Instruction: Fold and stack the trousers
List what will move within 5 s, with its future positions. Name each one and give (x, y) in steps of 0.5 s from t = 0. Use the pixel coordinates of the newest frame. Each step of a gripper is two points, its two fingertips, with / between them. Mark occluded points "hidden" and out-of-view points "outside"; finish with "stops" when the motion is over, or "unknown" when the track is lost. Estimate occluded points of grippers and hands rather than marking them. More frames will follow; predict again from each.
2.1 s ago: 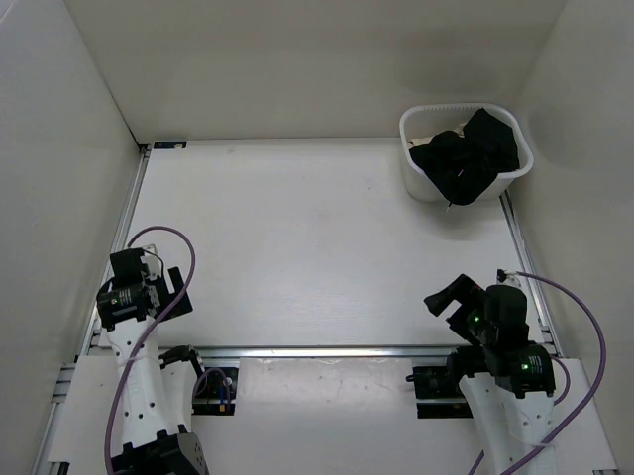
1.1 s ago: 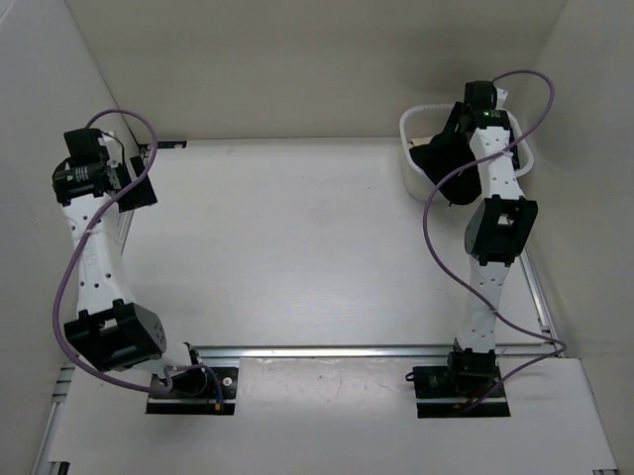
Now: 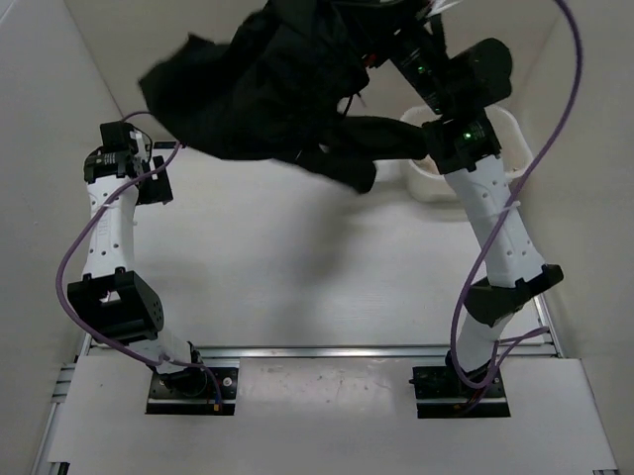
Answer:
black trousers: (274, 94) (302, 175) (308, 228) (293, 229) (265, 221) (263, 238) (263, 238) (260, 235) (271, 209) (304, 199) (326, 210)
robot's left gripper: (128, 208)/(163, 201) (123, 212)/(159, 206) (242, 272)/(269, 285) (273, 269)/(273, 269) (167, 189)/(182, 187) (122, 268)/(156, 258) (118, 293)/(147, 280) (146, 273)/(147, 273) (80, 192)/(80, 192) (113, 281)/(147, 272) (122, 249)/(152, 237)
robot's right gripper: (328, 2)/(328, 2) (344, 176)/(372, 182) (352, 221)/(380, 229) (360, 226)/(360, 226) (336, 161)/(336, 161) (392, 237)/(417, 248) (375, 246)/(401, 260) (379, 247)/(379, 247) (411, 139)/(411, 139) (454, 200)/(454, 200) (466, 204)/(466, 204)

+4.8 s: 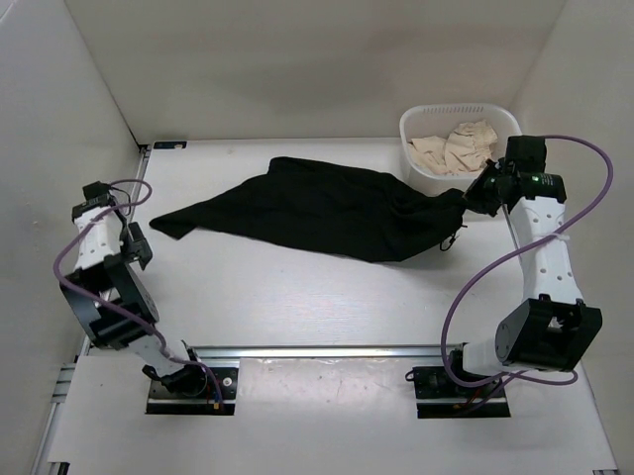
black trousers: (325, 210) (328, 211) (330, 212) (331, 218) (334, 254) (326, 269) (325, 271) (325, 271) (325, 271) (315, 273) (310, 287)
robot's left gripper: (108, 279)/(141, 268) (136, 220)/(164, 210) (165, 228)/(165, 228) (114, 174)/(114, 174) (117, 312)/(139, 303) (101, 286)/(129, 274) (148, 233)/(178, 228) (259, 196)/(283, 200) (281, 199)/(281, 199) (241, 172)/(241, 172) (279, 267)/(303, 286)
robot's right gripper: (460, 202)/(460, 202) (474, 214)/(474, 214) (477, 221)/(477, 221) (483, 189)/(483, 189) (485, 286)/(485, 286) (490, 292)/(490, 292) (498, 264)/(521, 295) (455, 243)/(478, 267) (454, 253)/(472, 271) (452, 271)/(452, 271) (459, 280)/(459, 280)

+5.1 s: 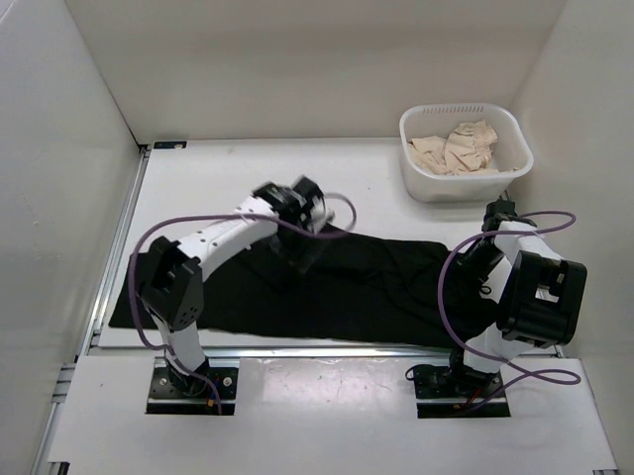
robot's left gripper: (278, 257)/(303, 274) (228, 236)/(256, 239) (250, 252)/(255, 252) (219, 180)/(225, 181) (216, 231)/(243, 230) (217, 234)/(243, 229) (218, 248)/(243, 240) (230, 249)/(236, 248) (222, 202)/(222, 202) (211, 216)/(214, 216) (167, 222)/(197, 217)
robot's right gripper: (460, 281)/(460, 281) (468, 238)/(494, 258) (458, 261)/(466, 269) (466, 255)/(466, 255) (467, 251)/(467, 251) (468, 250)/(469, 250) (469, 250)/(469, 250) (468, 251)/(468, 251) (466, 252)/(467, 253) (457, 261)/(458, 261) (458, 259)/(458, 260)

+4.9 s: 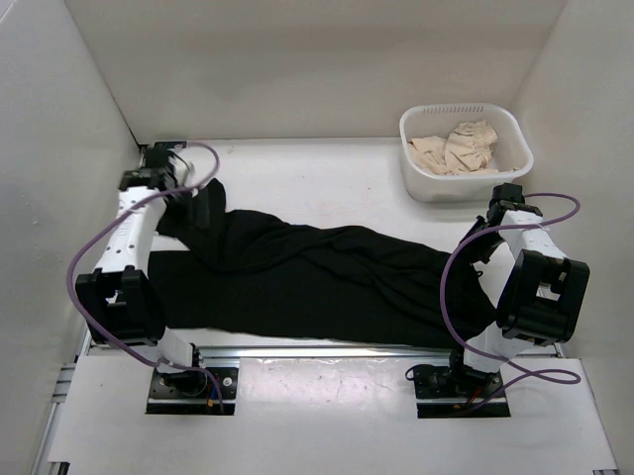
black trousers: (302, 282) (302, 282) (302, 282) (308, 276) (300, 288) (302, 290) (302, 290) (302, 290) (319, 279) (310, 280) (307, 282)
robot's left gripper: (178, 237)/(207, 234) (166, 227)/(191, 217) (176, 218)/(179, 217) (141, 212)/(141, 212) (117, 293)/(117, 293) (124, 309)/(124, 309) (128, 307)/(128, 307) (125, 303)/(125, 303) (106, 272)/(106, 272) (123, 292)/(123, 292) (121, 309)/(121, 309)
robot's right gripper: (458, 259)/(458, 260) (459, 259)/(459, 259) (464, 253)/(464, 253) (469, 227)/(469, 228) (476, 274)/(482, 279) (478, 255)/(489, 288) (460, 267)/(451, 300) (475, 273)/(469, 297) (487, 242)/(487, 242) (480, 272)/(480, 272) (493, 282)/(493, 282)

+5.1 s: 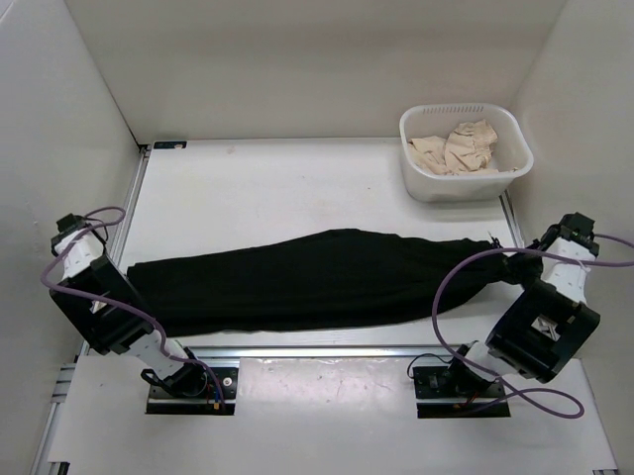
black trousers: (307, 282) (309, 286) (309, 289) (305, 289) (304, 274) (276, 274) (275, 277) (277, 278) (277, 279) (277, 279) (300, 278)
robot's left gripper: (116, 304)/(116, 304) (118, 331)/(130, 324) (105, 318)/(126, 307) (138, 314)/(159, 307) (160, 285)/(179, 284) (167, 280)/(186, 280) (170, 276)/(190, 276) (168, 271)/(191, 270) (173, 243)/(197, 242) (187, 265)/(212, 267) (161, 274)/(188, 271)
robot's right gripper: (498, 277)/(498, 277) (492, 270)/(506, 293) (467, 278)/(489, 304) (479, 288)/(479, 288) (465, 228)/(465, 228) (294, 262)/(294, 262) (265, 292)/(288, 287) (250, 276)/(280, 263) (300, 290)/(331, 280) (361, 288)/(393, 295) (387, 284)/(387, 284)

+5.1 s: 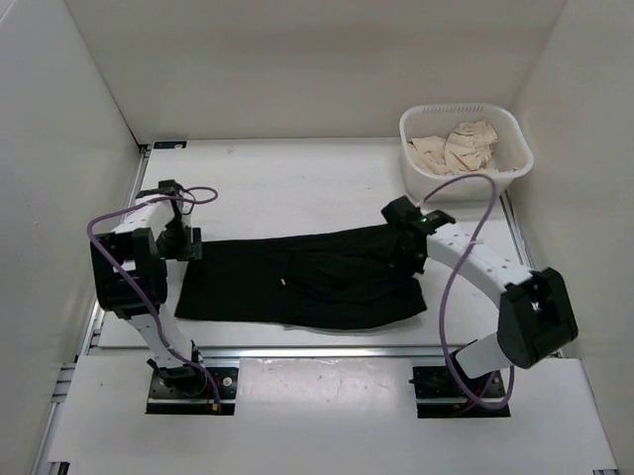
black trousers: (305, 278) (297, 272) (262, 279) (245, 281) (230, 284) (226, 291) (225, 291) (228, 287) (264, 254) (277, 255) (281, 263)
robot's left gripper: (169, 275)/(195, 272) (225, 277)/(232, 277) (234, 275)/(234, 275) (218, 273)/(218, 273) (189, 273)/(197, 272) (161, 247)/(182, 244) (168, 229)/(193, 225) (177, 259)/(202, 254) (238, 226)/(261, 232) (257, 215)/(277, 223) (263, 227)/(284, 234)
robot's right gripper: (401, 272)/(401, 272) (287, 256)/(287, 256) (223, 270)/(223, 270) (212, 253)/(212, 253) (165, 259)/(194, 262) (214, 291)/(246, 285) (271, 289)/(298, 300) (268, 289)/(268, 289) (317, 237)/(317, 237) (325, 259)/(325, 259) (331, 258)/(331, 258)

